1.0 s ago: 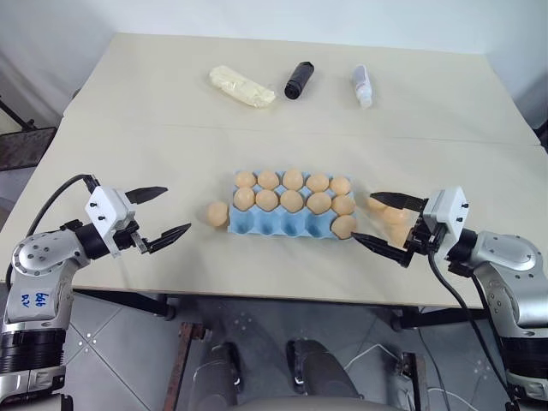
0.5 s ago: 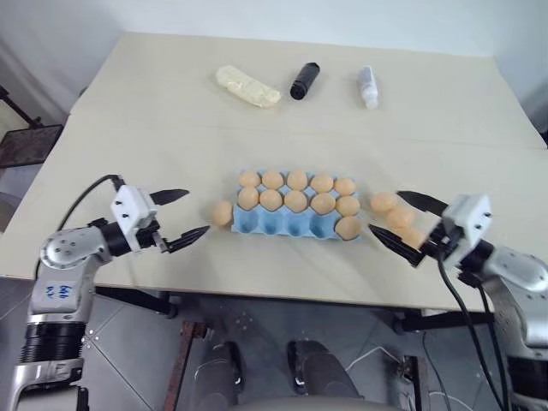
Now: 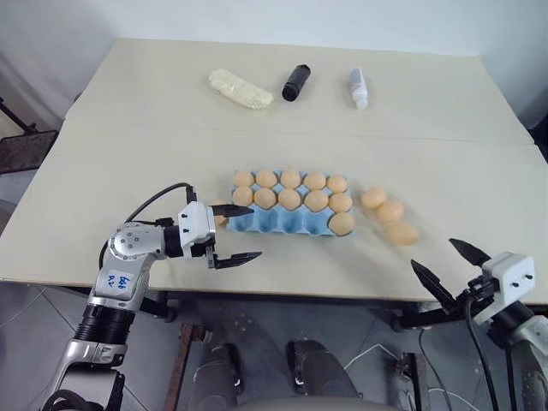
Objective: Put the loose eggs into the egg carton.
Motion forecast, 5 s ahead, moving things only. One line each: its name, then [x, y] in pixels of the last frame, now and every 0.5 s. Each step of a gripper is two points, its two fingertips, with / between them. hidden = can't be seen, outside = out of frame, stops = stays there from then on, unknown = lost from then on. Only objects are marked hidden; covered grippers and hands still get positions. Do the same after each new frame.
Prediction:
brown egg: [403, 234] [375, 223] [348, 213] [316, 212] [322, 223] stops
brown egg: [390, 212] [393, 212] [395, 213] [396, 214] [397, 215] [390, 212] [393, 212] [392, 211] [348, 201] [302, 217] [291, 221]
left gripper: [254, 211]/[262, 253] [241, 211]/[252, 251] [228, 212]/[241, 250] [216, 213]/[232, 249] [220, 209]/[236, 247] [254, 202]/[266, 242] [244, 207]/[257, 246] [235, 205]/[249, 243] [209, 199]/[228, 235] [205, 201]/[225, 235] [229, 198]/[246, 235]
right gripper: [449, 239]/[411, 259] [408, 224]/[376, 243] [368, 208]/[340, 226] [322, 200]/[302, 218] [360, 199]/[333, 229] [449, 228]/[411, 247] [406, 198]/[376, 218] [390, 199]/[374, 212] [345, 187]/[331, 209] [312, 194]/[294, 223] [394, 207]/[364, 232]

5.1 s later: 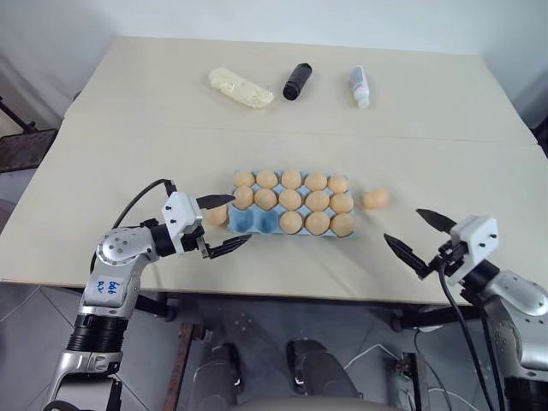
brown egg: [375, 199] [372, 195] [371, 189] [352, 183] [279, 199] [266, 219] [268, 220] [267, 220] [270, 221] stops
brown egg: [217, 213] [215, 213] [214, 213] [212, 213] [214, 213] [218, 213] [218, 212] [217, 210] [215, 208] [224, 209] [238, 218]
left gripper: [235, 197]/[252, 235] [235, 202]/[251, 240] [225, 204]/[243, 241] [204, 201]/[226, 235] [172, 205]/[197, 235] [176, 210]/[202, 240] [191, 204]/[213, 234] [209, 198]/[226, 227] [222, 192]/[234, 218] [235, 191]/[247, 216] [248, 196]/[259, 227]
right gripper: [416, 210]/[384, 234] [399, 193]/[370, 214] [376, 173]/[352, 190] [360, 175]/[340, 189] [287, 186]/[271, 209] [281, 191]/[268, 229] [327, 198]/[309, 236] [350, 209]/[329, 247] [359, 212]/[337, 250] stops

